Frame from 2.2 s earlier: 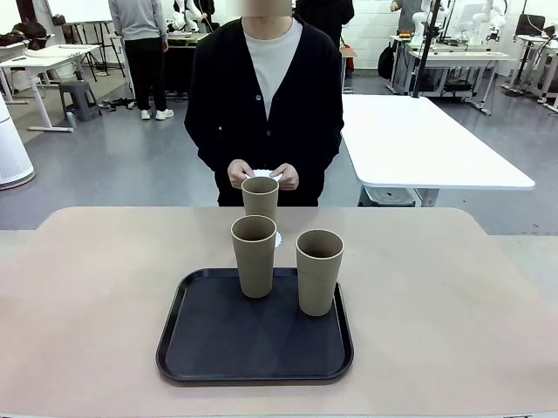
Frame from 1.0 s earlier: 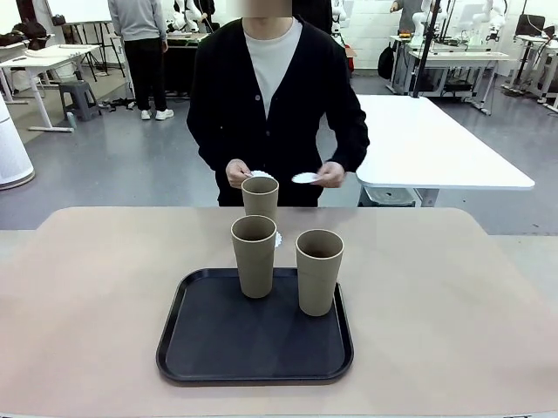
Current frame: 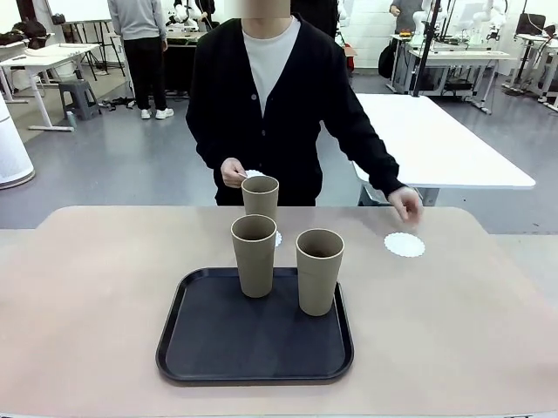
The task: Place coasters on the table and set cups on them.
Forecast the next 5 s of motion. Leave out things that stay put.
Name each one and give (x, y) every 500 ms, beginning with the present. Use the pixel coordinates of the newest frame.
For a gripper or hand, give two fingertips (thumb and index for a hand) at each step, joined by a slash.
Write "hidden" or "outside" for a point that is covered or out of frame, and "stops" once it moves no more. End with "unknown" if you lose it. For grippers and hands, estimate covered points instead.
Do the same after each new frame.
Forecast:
hand on the right: (405, 218)/(417, 219) (299, 181)/(300, 189) (250, 175)/(255, 181) (251, 176)/(257, 182) (259, 175)/(264, 182) (261, 175)/(267, 181) (263, 175)/(270, 181) stops
robot's right gripper: outside outside outside outside outside/(556, 246) (527, 230)/(493, 230) (469, 231)/(443, 239) (472, 226)/(447, 234) (394, 223)/(388, 247) (372, 228)/(372, 256) (375, 229)/(375, 258)

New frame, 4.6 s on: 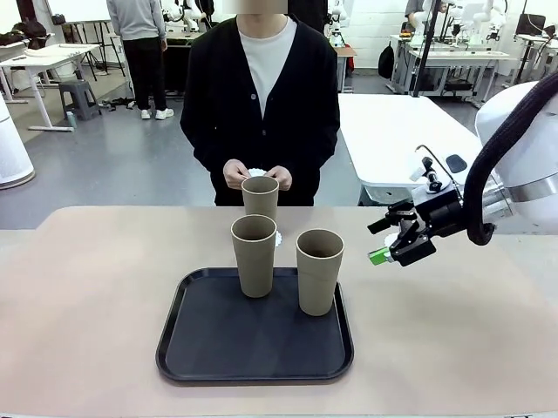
robot's right gripper: (372, 230)/(373, 258) (375, 229)/(375, 258) (370, 237)/(373, 265) (357, 248)/(362, 280) (350, 262)/(357, 295) (341, 266)/(348, 298) (334, 266)/(339, 296) (332, 264)/(336, 295) (323, 263)/(326, 293) (312, 263)/(316, 293) (305, 267)/(308, 290)

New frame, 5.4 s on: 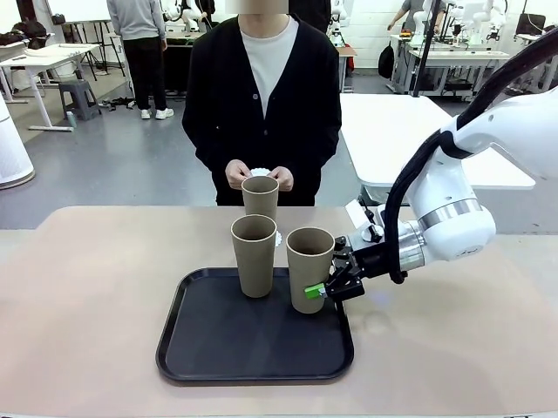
tall khaki cup: (310, 268) (318, 218) (328, 177) (330, 171) (383, 160) (457, 144) (465, 139) (463, 142) (445, 166) (435, 194) (424, 205)
robot's right gripper: (303, 266)/(307, 292) (309, 228)/(311, 252) (323, 173)/(321, 196) (323, 175)/(320, 199) (380, 158)/(376, 176) (456, 144)/(449, 158) (460, 143)/(453, 155) (458, 144)/(451, 156) (433, 172)/(434, 186) (428, 194)/(431, 211) (416, 205)/(422, 222)

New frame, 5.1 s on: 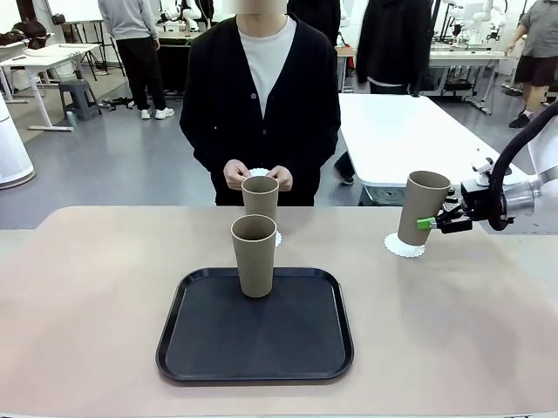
tall khaki cup: (422, 207) (418, 212) (416, 213) (414, 214) (414, 216) stops
robot's right gripper: (414, 207)/(420, 223) (411, 212)/(416, 227) (409, 214)/(413, 229) (407, 214)/(412, 229) (407, 215)/(412, 229) (407, 217)/(412, 232) (408, 218)/(415, 235) (410, 220)/(416, 237) (415, 223)/(422, 240) (440, 240)/(445, 254) (483, 198)/(471, 215)

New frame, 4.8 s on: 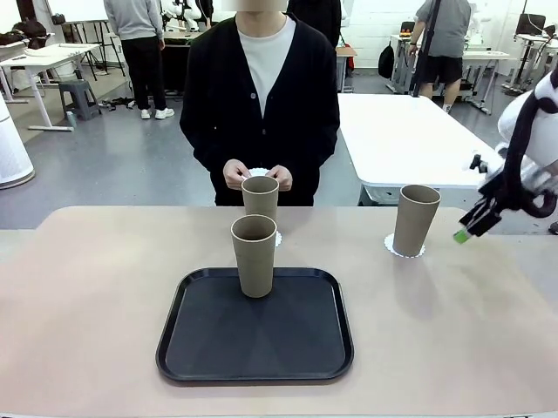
white scalloped coaster: (258, 175) (258, 175) (258, 175) (258, 174) (258, 174) (258, 174) (258, 175) (259, 176) (257, 178) (232, 176) (178, 184)
hand on the left: (249, 176)/(244, 179) (249, 176)/(244, 179) (249, 175)/(244, 179) (249, 175)/(244, 179) (250, 174)/(245, 179) (250, 174)/(245, 179) (250, 175)/(245, 179) (250, 176)/(245, 180) (247, 177)/(243, 183) (221, 173)/(219, 180) (167, 178)/(160, 182)
robot's right gripper: (466, 224)/(460, 239) (510, 181)/(488, 198) (505, 167)/(478, 181) (513, 172)/(485, 186) (512, 172)/(484, 186) (510, 159)/(477, 159) (534, 198)/(503, 166) (537, 172)/(547, 123) outside outside outside

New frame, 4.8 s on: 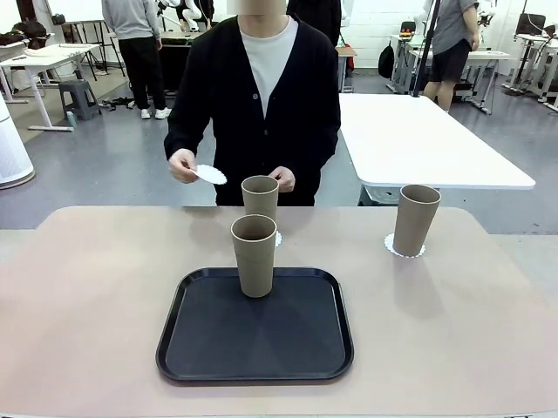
white scalloped coaster: (208, 174) (137, 206) (106, 246) (110, 253) stops
hand on the left: (196, 168)/(197, 177) (128, 198)/(114, 197) (107, 225)/(94, 221) (158, 202)/(148, 201) (237, 179)/(233, 186) (246, 178)/(241, 186) (246, 180)/(241, 188) (249, 179)/(244, 188) (250, 179)/(246, 189) (250, 180)/(248, 190) outside
hand on the right: (269, 176)/(277, 182) (273, 177)/(279, 183) (273, 177)/(279, 183) (268, 176)/(276, 183) (257, 176)/(265, 183) (250, 177)/(258, 183) (251, 177)/(259, 184) (258, 178)/(265, 187) (267, 180)/(271, 190) (276, 182)/(278, 194) outside
robot's left gripper: outside outside outside outside outside outside outside (49, 194)/(58, 188) (109, 222)/(114, 204) (149, 236)/(153, 212) (159, 236)/(161, 211)

